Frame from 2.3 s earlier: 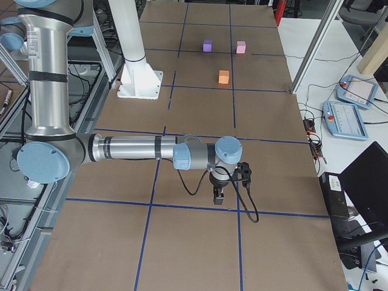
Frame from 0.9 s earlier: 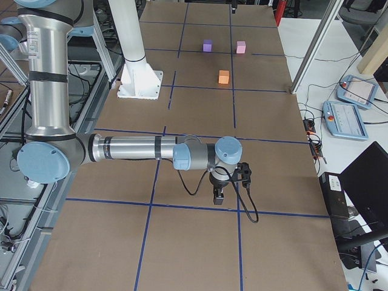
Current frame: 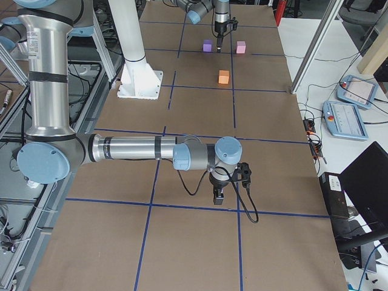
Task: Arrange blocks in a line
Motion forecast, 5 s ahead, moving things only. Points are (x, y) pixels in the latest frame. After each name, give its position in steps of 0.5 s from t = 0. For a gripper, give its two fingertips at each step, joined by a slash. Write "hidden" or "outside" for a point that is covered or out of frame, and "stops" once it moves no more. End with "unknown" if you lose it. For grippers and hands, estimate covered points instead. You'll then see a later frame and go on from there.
orange block: (224, 77) (224, 77) (224, 77) (224, 77) (224, 77) (224, 77) (224, 78) (225, 72) (227, 59) (228, 45) (227, 43)
robot's left gripper: (217, 48)/(216, 54) (218, 57)/(217, 63) (221, 64)/(221, 72) (222, 68)/(221, 76) (220, 71)/(219, 79) (219, 74)/(219, 82) (220, 75)/(220, 82) (222, 73)/(222, 77) (219, 55)/(219, 59) (224, 44)/(224, 48) (224, 41)/(223, 45)

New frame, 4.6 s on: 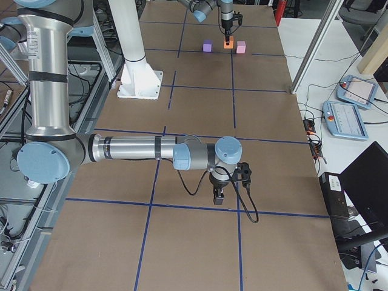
orange block: (229, 42) (227, 43) (225, 43) (224, 44) (222, 45) stops
robot's left gripper: (224, 43)/(224, 47) (223, 41)/(223, 45) (221, 42)/(220, 46) (219, 44)/(219, 48) (218, 45)/(217, 49) (218, 43)/(217, 49) (221, 38)/(221, 44) (228, 24)/(227, 30) (235, 6)/(231, 12) outside/(228, 1) outside

